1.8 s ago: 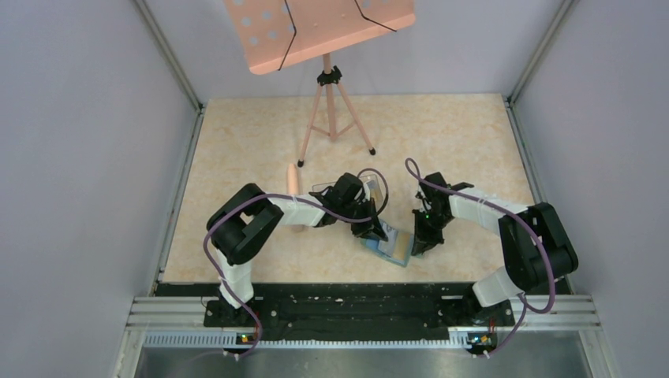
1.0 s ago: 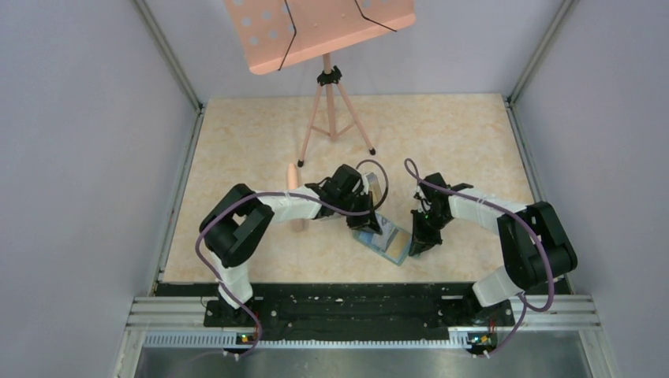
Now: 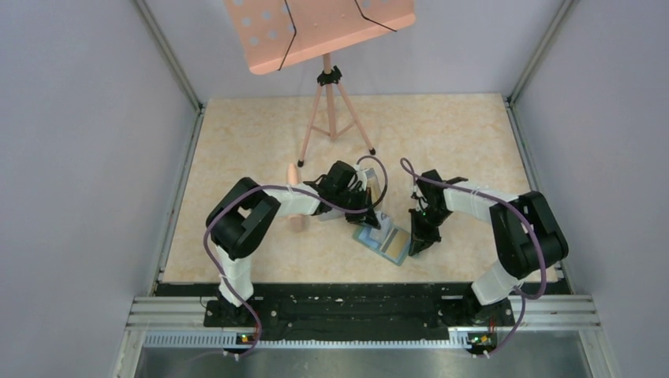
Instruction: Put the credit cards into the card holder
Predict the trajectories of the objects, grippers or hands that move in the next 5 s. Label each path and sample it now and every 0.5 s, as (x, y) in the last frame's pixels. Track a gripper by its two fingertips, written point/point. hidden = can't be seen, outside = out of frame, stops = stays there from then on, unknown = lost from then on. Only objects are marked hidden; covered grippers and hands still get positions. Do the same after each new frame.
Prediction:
silver credit card: (380, 228) (383, 229) (384, 233) (381, 236) (381, 239) stops
robot's left gripper: (380, 226)/(380, 226) (383, 226)/(383, 226) (383, 231)/(383, 231) (378, 235)/(378, 235) (380, 237)/(380, 237) (381, 238)/(381, 238) (378, 237)/(378, 237) (380, 238)/(380, 238) (379, 239)/(379, 239) (377, 242)/(377, 242) (382, 243)/(382, 243)

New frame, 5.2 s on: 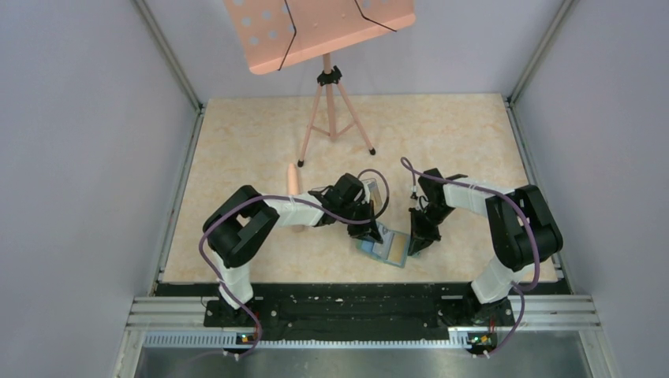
clear plastic card tray: (348, 199) (349, 201) (349, 201) (349, 202) (349, 202) (349, 201) (349, 200) (349, 200) (349, 196) (348, 188) (348, 185)
robot's left gripper: (382, 243)/(382, 243) (370, 249)/(384, 249) (361, 246)/(377, 248) (362, 242)/(376, 245) (370, 244)/(380, 245) (382, 245)/(394, 247) (346, 240)/(361, 240) (357, 238)/(368, 237) (349, 237)/(363, 236) (349, 219)/(364, 218) (339, 234)/(353, 232)
robot's right gripper: (409, 253)/(409, 253) (405, 250)/(405, 250) (404, 249)/(404, 249) (404, 249)/(404, 249) (404, 249)/(404, 249) (404, 249)/(404, 249) (403, 243)/(403, 243) (403, 243)/(403, 243) (412, 238)/(412, 238) stops

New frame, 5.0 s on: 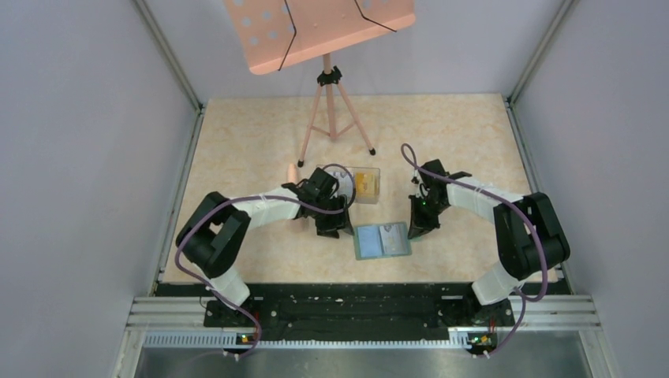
green card holder: (383, 240) (384, 240) (390, 239) (397, 239) stops
robot's left gripper: (339, 236)/(353, 233) (359, 238)/(370, 233) (376, 234)/(385, 231) (393, 235)/(403, 231) (399, 231)/(399, 231) (394, 232)/(394, 232) (390, 235)/(390, 235) (389, 233)/(389, 233) (390, 233)/(390, 233) (391, 232)/(394, 232) (391, 236)/(395, 235)
robot's right gripper: (410, 236)/(410, 236) (409, 238)/(409, 238) (409, 238)/(409, 238) (411, 225)/(411, 225) (408, 219)/(408, 219) (412, 225)/(412, 225) (424, 224)/(424, 224) (418, 232)/(418, 232) (411, 233)/(411, 233) (408, 233)/(408, 233) (414, 223)/(414, 223)

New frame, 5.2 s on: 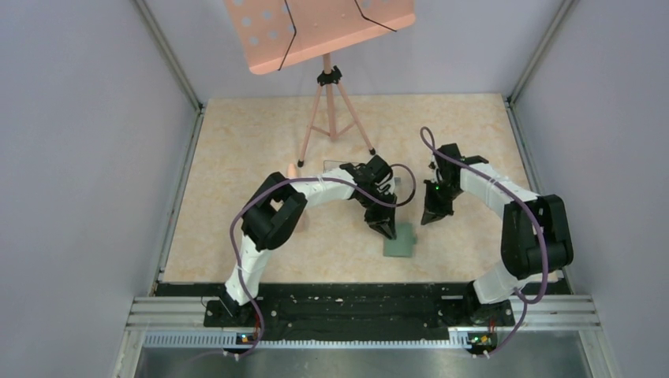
robot's right gripper: (424, 222)/(424, 222) (418, 235)/(418, 235) (409, 236)/(409, 236) (409, 239)/(409, 239) (408, 239)/(408, 239) (405, 240)/(405, 240) (404, 240)/(404, 240) (404, 240)/(404, 240) (402, 229)/(402, 229) stops

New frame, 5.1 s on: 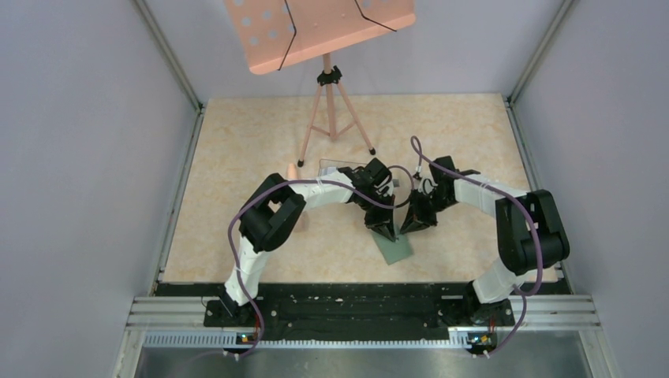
robot's right gripper: (401, 232)/(401, 232) (398, 236)/(398, 236) (396, 242)/(396, 242) (396, 242)/(396, 242) (399, 237)/(399, 237) (399, 237)/(399, 237) (395, 238)/(395, 238) (394, 246)/(394, 246) (394, 246)/(394, 246) (399, 229)/(399, 229) (393, 234)/(393, 234)

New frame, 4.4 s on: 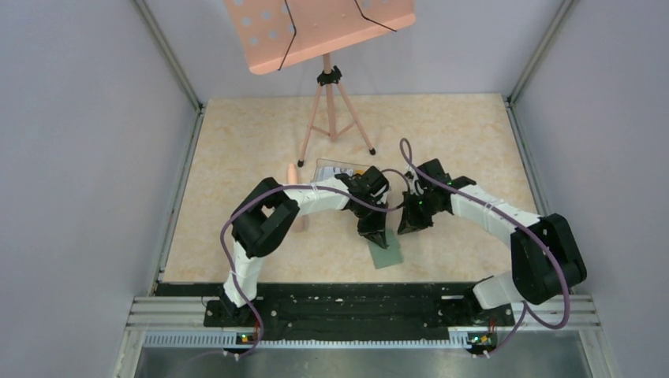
robot's left gripper: (385, 247)/(385, 247) (385, 243)/(385, 243) (386, 241)/(386, 241) (387, 243)/(387, 243) (383, 247)/(383, 247) (386, 244)/(386, 244) (383, 246)/(383, 246) (380, 249)/(380, 249) (379, 249)/(379, 249) (379, 248)/(379, 248) (370, 231)/(386, 235)
robot's right gripper: (399, 232)/(399, 232) (394, 234)/(394, 234) (392, 238)/(392, 238) (392, 241)/(392, 241) (391, 243)/(391, 243) (390, 243)/(390, 243) (388, 245)/(388, 245) (386, 247)/(386, 247) (386, 248)/(386, 248) (390, 239)/(390, 239) (395, 218)/(395, 218)

